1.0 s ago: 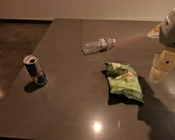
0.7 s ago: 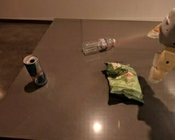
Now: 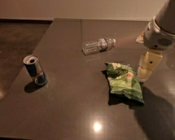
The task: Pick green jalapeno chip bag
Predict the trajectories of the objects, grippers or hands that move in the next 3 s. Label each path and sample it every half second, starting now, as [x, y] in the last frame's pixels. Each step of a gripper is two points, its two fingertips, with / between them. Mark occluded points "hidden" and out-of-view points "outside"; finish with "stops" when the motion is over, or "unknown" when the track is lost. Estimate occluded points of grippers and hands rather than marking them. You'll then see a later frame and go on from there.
green jalapeno chip bag: [124, 81] [124, 81] [124, 81] [124, 81] [124, 78] [123, 70] [124, 60]
robot gripper: [137, 40]/[141, 80] [130, 47]/[135, 84] [123, 54]/[128, 88] [122, 62]/[125, 87] [122, 75]/[123, 82] [122, 67]/[123, 74] [123, 57]/[125, 64]

